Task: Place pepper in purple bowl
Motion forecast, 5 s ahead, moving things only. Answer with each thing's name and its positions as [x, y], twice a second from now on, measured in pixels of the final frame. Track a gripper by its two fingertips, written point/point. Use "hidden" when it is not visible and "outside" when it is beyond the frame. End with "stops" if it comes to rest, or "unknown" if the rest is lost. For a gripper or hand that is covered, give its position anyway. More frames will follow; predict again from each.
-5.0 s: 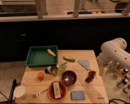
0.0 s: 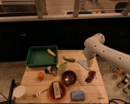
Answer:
robot gripper: [89, 68]/[91, 67] [88, 68]/[89, 67] [87, 68]/[88, 67] [86, 68]/[87, 67] [85, 68]/[86, 66] [83, 68]/[85, 66] [82, 68]/[84, 66] [81, 68]/[82, 66] [80, 67]/[81, 66] [79, 67]/[80, 66] [78, 67]/[79, 66]

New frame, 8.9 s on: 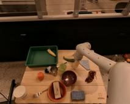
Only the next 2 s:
green chili pepper: [69, 60] [69, 60] [69, 60] [69, 60] [68, 62]
robot gripper: [73, 67]/[76, 68] [71, 67]/[74, 68] [69, 66]/[72, 68] [69, 64]/[71, 66] [70, 64]/[71, 65]

